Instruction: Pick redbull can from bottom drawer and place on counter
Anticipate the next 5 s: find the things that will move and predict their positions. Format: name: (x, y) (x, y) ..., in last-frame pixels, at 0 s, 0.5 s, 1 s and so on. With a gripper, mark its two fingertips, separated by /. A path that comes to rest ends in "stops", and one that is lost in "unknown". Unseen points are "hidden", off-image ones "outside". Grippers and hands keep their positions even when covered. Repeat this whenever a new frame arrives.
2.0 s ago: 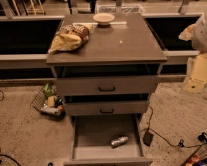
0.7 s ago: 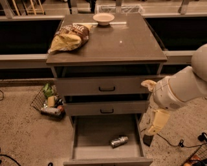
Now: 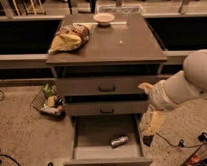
robot gripper: (139, 86)/(145, 135) (132, 95)/(141, 139) (128, 103)/(138, 144) (126, 106)/(137, 145) (121, 114)/(133, 149) (117, 119)/(130, 151) (115, 121)/(128, 153) (114, 126)/(128, 156) (115, 128)/(128, 157) (118, 130)/(129, 158) (122, 130)/(131, 156)

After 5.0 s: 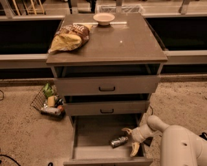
silver Red Bull can: (119, 141) (119, 141) (119, 141) (119, 141) (119, 141) (119, 142) (119, 143) (120, 142) (124, 138) (128, 135) (128, 134)
robot gripper: (122, 130)/(131, 156) (123, 126)/(132, 152) (123, 126)/(131, 152) (121, 127)/(129, 151) (119, 127)/(127, 150) (117, 133)/(123, 149) (116, 138)/(119, 147) (117, 137)/(120, 145) (122, 134)/(125, 142) (125, 131)/(128, 140) (125, 130)/(129, 138)

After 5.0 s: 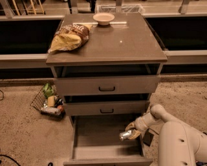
silver Red Bull can: (128, 134) (136, 132) (142, 126) (148, 120) (154, 114) (161, 104) (156, 99) (143, 78) (137, 69) (137, 54) (134, 44)
robot gripper: (125, 130)/(129, 138) (134, 126)/(138, 136) (140, 121)/(145, 132) (146, 114)/(151, 126) (151, 108)/(157, 120) (159, 97)/(166, 110) (153, 93)/(160, 105) (141, 71)/(146, 83) (135, 63)/(140, 75) (135, 47)/(141, 60) (132, 37)/(137, 50)

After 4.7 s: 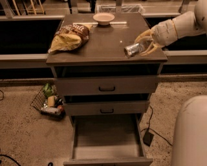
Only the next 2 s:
silver Red Bull can: (137, 49) (132, 41) (128, 40) (126, 42) (125, 41)
robot gripper: (135, 42)/(141, 55) (131, 34)/(135, 47) (128, 33)/(130, 46) (125, 35)/(127, 48) (125, 35)/(125, 47)

